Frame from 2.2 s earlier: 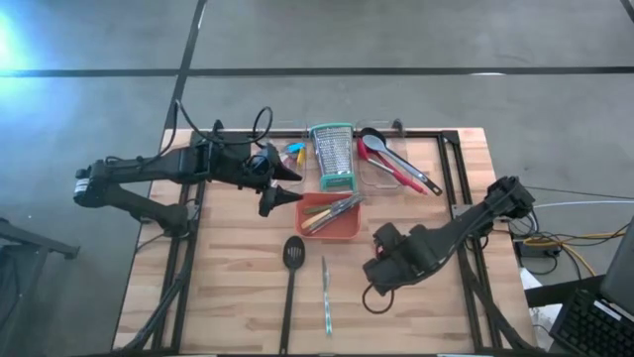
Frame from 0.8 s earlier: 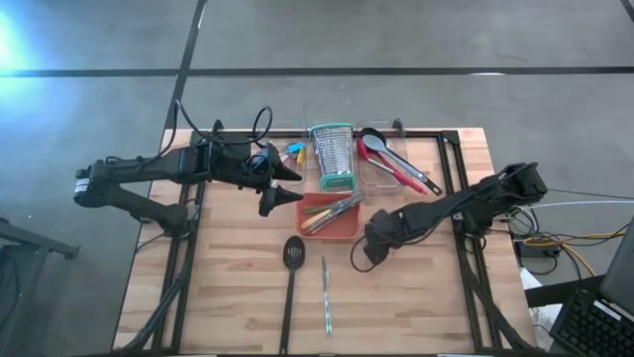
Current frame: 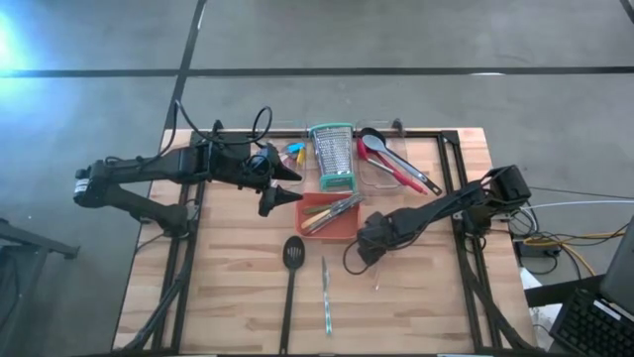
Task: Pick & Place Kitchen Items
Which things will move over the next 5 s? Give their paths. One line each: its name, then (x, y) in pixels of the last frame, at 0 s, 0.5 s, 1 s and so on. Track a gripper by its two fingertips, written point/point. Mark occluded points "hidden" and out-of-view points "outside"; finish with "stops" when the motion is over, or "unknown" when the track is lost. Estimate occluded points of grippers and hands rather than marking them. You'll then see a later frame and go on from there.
orange spatula with wooden handle: (379, 260) (372, 240) (365, 220) (362, 207) (361, 201) (361, 201) (359, 202) (337, 190) (281, 149) (273, 154) (273, 164)
robot's left gripper: (301, 178)/(302, 196) (301, 178)/(302, 197) (303, 179)/(305, 197) (337, 196)/(332, 210) (354, 207)/(348, 218) (363, 220)/(356, 230) (358, 226)/(358, 226) (340, 202)/(339, 203) (283, 147)/(283, 147) (274, 156)/(274, 156) (275, 169)/(276, 169)
robot's right gripper: (378, 248)/(384, 244) (380, 248)/(380, 248) (369, 211)/(369, 211) (372, 172)/(372, 172) (365, 175)/(365, 174) (365, 175)/(365, 175) (365, 175)/(365, 175) (383, 175)/(386, 169) (397, 180)/(403, 175) (394, 180)/(399, 176) (392, 181)/(396, 177)

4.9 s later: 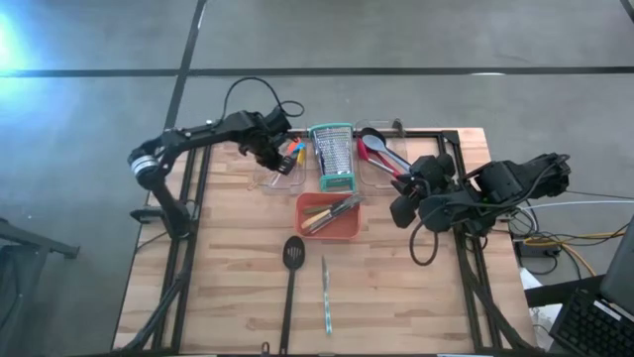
silver table knife: (327, 296) (327, 296) (327, 296) (327, 296) (327, 296) (327, 296) (327, 296) (327, 296) (329, 296) (334, 291) (344, 284)
robot's left gripper: (275, 168)/(276, 169) (273, 168)/(274, 169) (278, 161)/(286, 164) (284, 153)/(290, 159) (264, 183)/(268, 193) (260, 206)/(263, 217) (262, 208)/(265, 220) stops
robot's right gripper: (392, 181)/(396, 177) (392, 182)/(397, 177) (392, 181)/(396, 178) (388, 189)/(393, 184) (339, 248)/(340, 244) (319, 288)/(320, 288) (320, 312)/(321, 312) (318, 323)/(327, 318) (325, 319)/(334, 315) (337, 305)/(340, 304) (349, 301)/(350, 301)

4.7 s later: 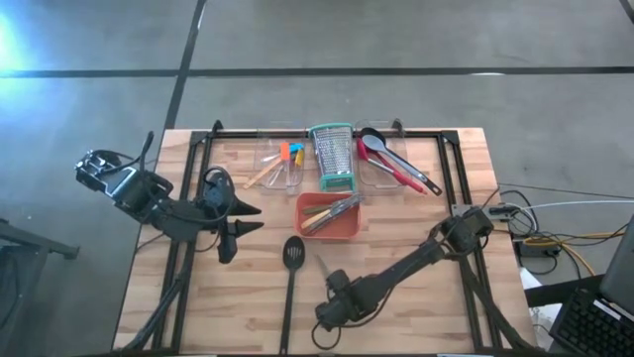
silver table knife: (336, 290) (349, 281) (355, 274) (357, 248) (346, 224) (339, 201) stops
robot's left gripper: (262, 212)/(264, 223) (261, 212)/(264, 224) (264, 220)/(267, 232) (309, 240)/(307, 252) (321, 224)/(316, 233) (339, 220)/(334, 229) (349, 220)/(346, 225) (347, 218)/(345, 220) (342, 200)/(342, 202) (337, 196)/(338, 198) (338, 206)/(338, 207)
robot's right gripper: (343, 302)/(345, 301) (358, 294)/(359, 294) (358, 294)/(358, 293) (355, 269)/(355, 268) (346, 247)/(347, 247) (339, 225)/(340, 225) (339, 226)/(339, 225) (343, 227)/(347, 222) (366, 258)/(367, 245) (376, 263)/(375, 250) (379, 261)/(378, 249)

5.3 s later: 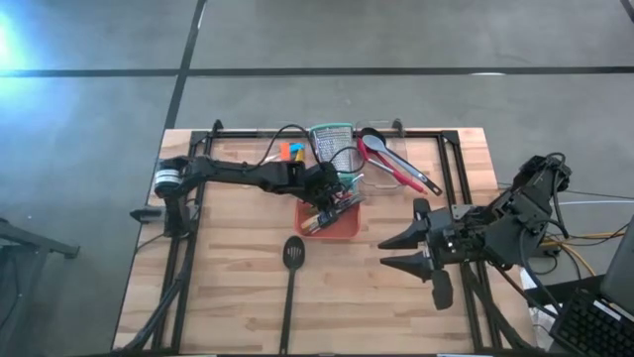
silver table knife: (338, 201) (335, 207) (332, 212) stops
black slotted spoon: (290, 291) (290, 291) (290, 291) (290, 291) (290, 291) (290, 291) (290, 291) (290, 291) (288, 291) (284, 291) (285, 256)
robot's left gripper: (335, 205)/(336, 207) (331, 211)/(332, 212) (328, 212)/(330, 217) (321, 205)/(323, 215) (303, 198)/(308, 208) (290, 233)/(298, 239) (290, 249)/(300, 252) (291, 276)/(302, 277) (288, 288)/(298, 288) (279, 283)/(283, 284) (285, 257)/(289, 257)
robot's right gripper: (381, 260)/(380, 247) (382, 259)/(380, 247) (382, 259)/(380, 247) (383, 262)/(381, 249) (385, 255)/(385, 243) (409, 197)/(413, 189) (441, 150)/(446, 142) (454, 144)/(459, 136) (458, 142)/(463, 133) (457, 144)/(461, 136) (455, 146)/(458, 139)

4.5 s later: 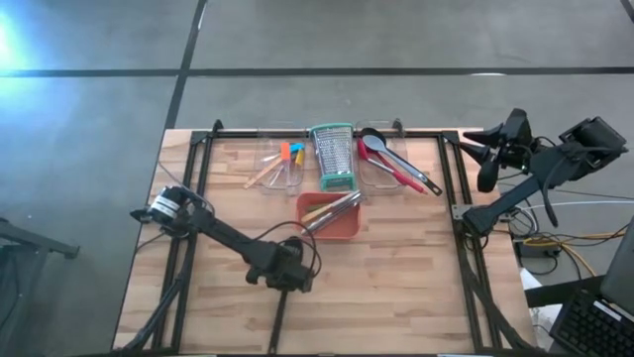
black slotted spoon: (284, 291) (285, 256) (285, 222) (304, 175) (321, 153) (331, 159) (340, 169) (352, 170) (352, 166) (353, 165) (359, 160)
robot's left gripper: (279, 283)/(283, 284) (285, 257)/(289, 257) (287, 219)/(291, 220) (306, 170)/(309, 172) (326, 149)/(328, 152) (335, 165)/(335, 170) (349, 171)/(347, 176) (361, 176)/(359, 181) (360, 173)/(359, 178) (361, 176)/(356, 189) (346, 164)/(344, 181)
robot's right gripper: (457, 144)/(461, 136) (455, 146)/(458, 139) (455, 145)/(457, 141) (413, 174)/(417, 169) (372, 198)/(376, 193) (353, 205)/(359, 197) (345, 201)/(354, 189) (346, 198)/(352, 190) (347, 196)/(349, 192) (347, 195)/(350, 191) (352, 194)/(354, 190)

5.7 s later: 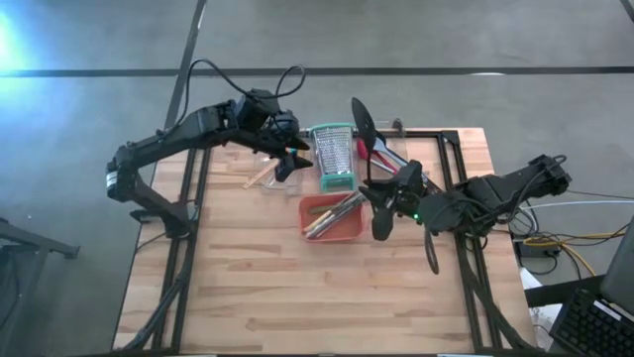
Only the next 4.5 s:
black slotted spoon: (369, 154) (374, 147) (379, 134) (389, 128) (397, 144) (398, 156) stops
robot's left gripper: (309, 149)/(312, 165) (291, 150)/(295, 166) (272, 160)/(277, 173) (276, 163)/(279, 173) stops
robot's right gripper: (360, 187)/(363, 183) (363, 183)/(366, 180) (373, 166)/(376, 163) (390, 149)/(393, 147) (400, 164)/(403, 163) (403, 173)/(406, 171) (403, 173)/(406, 171) (400, 167)/(412, 161) (373, 157)/(377, 151) (406, 197)/(406, 196)

